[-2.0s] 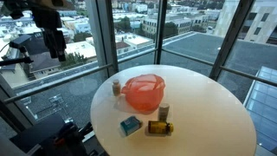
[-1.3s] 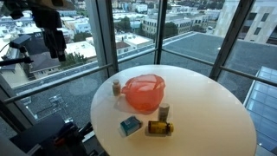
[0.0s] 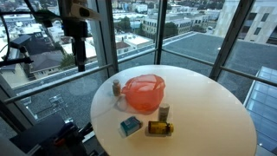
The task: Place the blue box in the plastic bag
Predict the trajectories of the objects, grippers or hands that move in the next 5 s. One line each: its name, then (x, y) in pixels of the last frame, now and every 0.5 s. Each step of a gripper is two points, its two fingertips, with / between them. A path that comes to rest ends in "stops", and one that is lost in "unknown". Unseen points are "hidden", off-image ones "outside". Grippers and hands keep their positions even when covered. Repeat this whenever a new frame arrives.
gripper: (81, 72)/(78, 66) (88, 88)/(88, 78) (92, 101)/(94, 89) (94, 102)/(97, 89) (108, 106)/(107, 93) (123, 120)/(118, 106) (129, 127)/(123, 112) (128, 130)/(122, 116) (130, 135)/(124, 120) (132, 135)/(126, 120) (132, 133)/(125, 119)

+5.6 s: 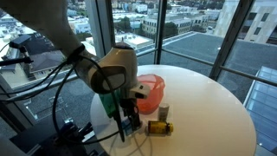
blue box: (131, 126) (131, 126) (132, 126) (131, 123) (131, 114) (130, 95) (131, 89) (133, 88) (135, 87) (138, 86) (141, 85)
gripper: (134, 130)/(126, 117) (134, 131)/(126, 119) (133, 131)/(128, 122) (131, 130)/(126, 121) (132, 119)/(127, 111) (130, 101)/(126, 93) (131, 93)/(126, 86) (131, 94)/(127, 87) (136, 90)/(131, 84) (142, 84)/(137, 79) (143, 87)/(139, 81)

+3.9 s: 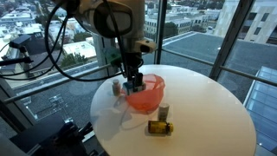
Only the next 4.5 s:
blue box: (134, 87) (137, 86) (140, 85) (142, 86) (142, 90) (143, 96) (142, 100) stops
gripper: (135, 92)/(130, 85) (141, 85)/(136, 80) (144, 86)/(139, 80) (143, 90)/(139, 84) (143, 95)/(138, 89) (143, 100)/(138, 92) (145, 97)/(138, 88) (140, 89)/(133, 81) (140, 80)/(131, 73) (140, 69)/(127, 62)

